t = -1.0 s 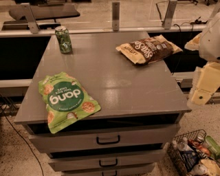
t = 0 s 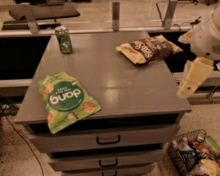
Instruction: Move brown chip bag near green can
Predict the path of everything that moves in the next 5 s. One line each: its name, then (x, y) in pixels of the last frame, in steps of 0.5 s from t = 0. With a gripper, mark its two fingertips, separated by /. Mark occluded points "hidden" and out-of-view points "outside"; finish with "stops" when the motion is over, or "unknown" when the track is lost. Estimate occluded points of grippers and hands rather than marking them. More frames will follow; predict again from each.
brown chip bag: (148, 49) (148, 49) (148, 49) (148, 49) (148, 49) (150, 49) (150, 48) (148, 47) (146, 45) (144, 45) (138, 44)
robot gripper: (181, 95)/(179, 40) (166, 83)/(169, 34) (151, 70)/(159, 29) (142, 68)/(152, 32) (135, 67)/(147, 35) (134, 66)/(146, 38) (133, 62)/(141, 45) (135, 56)/(138, 48) (135, 51)/(135, 47) (134, 49)/(135, 45) (129, 46)/(129, 43)

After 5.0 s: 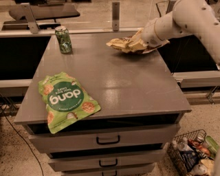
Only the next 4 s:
brown chip bag: (138, 44) (119, 42) (102, 42) (92, 43) (87, 44) (84, 46) (84, 47) (83, 48) (82, 48)
robot gripper: (129, 46)/(129, 43) (113, 44)/(113, 40) (99, 43)/(98, 40) (90, 46)/(89, 41) (85, 49)/(84, 43) (85, 53)/(82, 42) (91, 59)/(84, 34) (100, 62)/(91, 24) (112, 57)/(108, 10)

